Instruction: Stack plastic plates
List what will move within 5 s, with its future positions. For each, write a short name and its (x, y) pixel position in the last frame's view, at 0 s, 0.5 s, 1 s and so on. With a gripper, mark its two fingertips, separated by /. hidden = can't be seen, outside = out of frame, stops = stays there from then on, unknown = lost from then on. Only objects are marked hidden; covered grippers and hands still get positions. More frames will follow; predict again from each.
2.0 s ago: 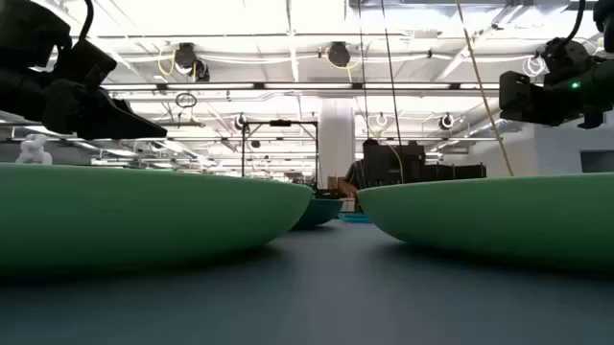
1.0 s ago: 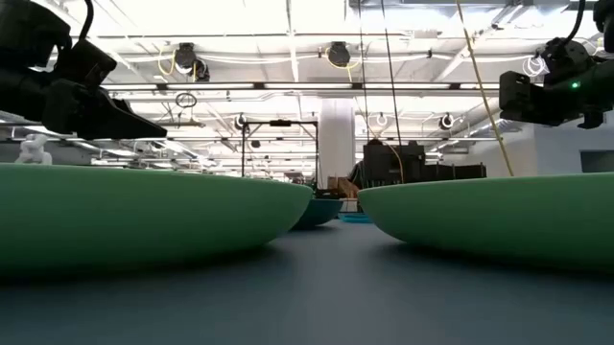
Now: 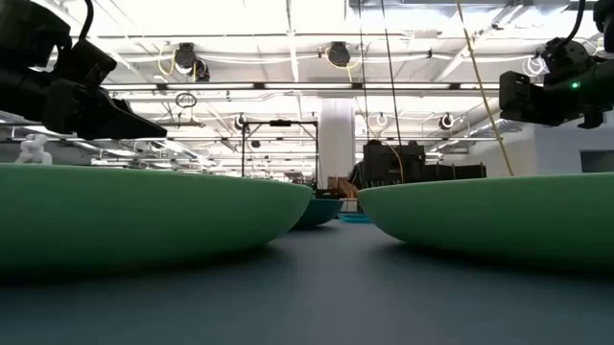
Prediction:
robot's left gripper: (167, 133)/(159, 132) (168, 129)/(161, 128) (174, 88)/(170, 69) (173, 72)/(170, 49) (174, 49)/(167, 20) (214, 70)/(222, 48) (217, 126)/(231, 119) (221, 158)/(226, 158) (231, 162)/(234, 154) (151, 172)/(141, 157) (130, 184)/(121, 174)
robot's right gripper: (503, 118)/(505, 119) (503, 118)/(505, 119) (485, 106)/(487, 108) (461, 62)/(461, 64) (429, 46)/(430, 47) (430, 33)/(431, 35) (434, 38)/(435, 39) (434, 39)/(435, 41) (435, 47)/(436, 48) stops

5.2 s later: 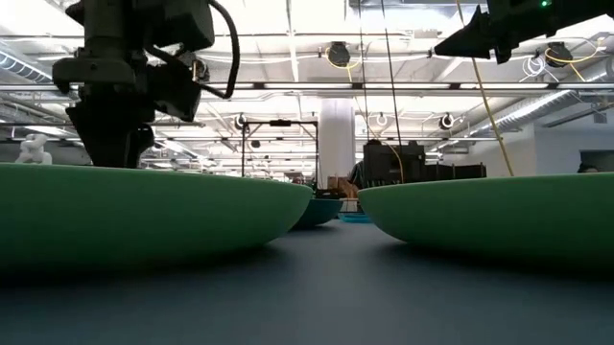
light green plastic plate: (130, 217) (131, 216) (127, 214) (128, 199) (230, 147) (264, 153) (256, 192) (257, 202) stops
robot's left gripper: (126, 198)/(117, 191) (117, 212)/(107, 209) (111, 209)/(110, 208) (125, 188)/(125, 188) (228, 122)/(228, 122) (234, 135)/(235, 135) (232, 136)/(235, 135) (63, 100)/(56, 92) outside outside outside

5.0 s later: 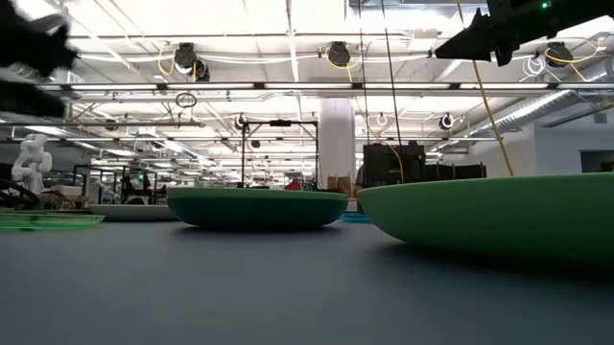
robot's left gripper: outside (280, 80)/(281, 74) (362, 100)/(365, 94) (405, 125)/(410, 122) (418, 144)/(423, 142) (416, 150)/(426, 146) (420, 166)/(439, 162) (422, 187)/(442, 184) (421, 192)/(440, 189) (418, 196)/(435, 194) (423, 196)/(428, 195)
robot's right gripper: (436, 52)/(437, 53) (436, 48)/(436, 50) (440, 10)/(440, 11) outside outside outside outside outside outside stops

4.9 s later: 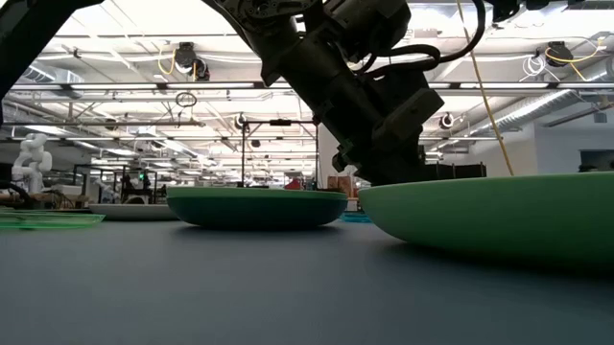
light green plastic plate: (508, 218) (493, 217) (484, 116) (356, 83) (293, 116) (260, 153) (258, 192) stops
robot's left gripper: (422, 196)/(429, 195) (425, 195)/(426, 195) (409, 94)/(409, 94) (316, 53)/(316, 53) (277, 81)/(277, 81) (250, 106)/(251, 106) (251, 110)/(253, 111) (250, 111)/(251, 111) (218, 156)/(219, 158) (199, 173)/(198, 173) (188, 176)/(189, 176)
robot's right gripper: outside outside outside outside outside outside outside outside outside outside/(463, 2) outside/(463, 2)

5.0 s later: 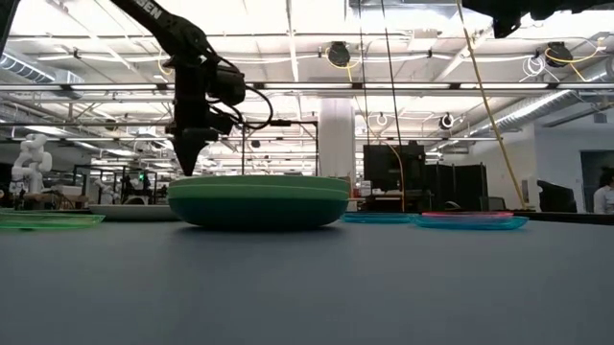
robot's left gripper: (188, 176)/(189, 176) (183, 176)/(185, 177) (174, 175)/(179, 178) (164, 202)/(170, 206) (165, 213)/(172, 218) (170, 212)/(177, 217) (173, 214)/(175, 215) (179, 210)/(179, 210) (179, 194)/(180, 194) (173, 194)/(178, 197) (158, 212)/(165, 217)

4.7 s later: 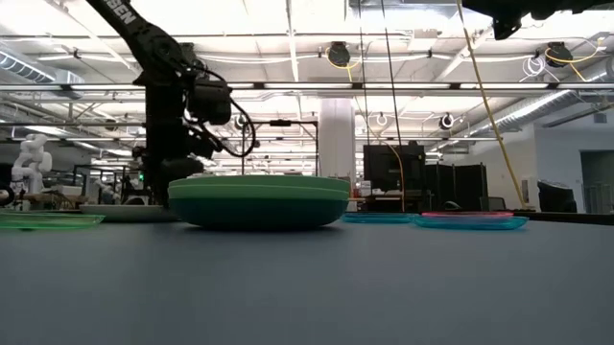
white plastic plate: (134, 213) (135, 213) (144, 188) (228, 133) (269, 141) (266, 154) (264, 167) (261, 180) stops
robot's left gripper: (163, 205)/(169, 210) (159, 210)/(163, 215) (164, 197)/(164, 197) (234, 126)/(234, 126) (265, 114)/(265, 113) (261, 175)/(262, 175) (252, 171)/(254, 170) (183, 105)/(182, 99) (39, 49)/(41, 35) outside outside
robot's right gripper: outside/(463, 2) outside/(463, 2) outside/(463, 2) outside/(463, 2) outside/(463, 2) outside/(463, 2) (465, 1)/(463, 3) (465, 2)/(463, 5) outside outside outside

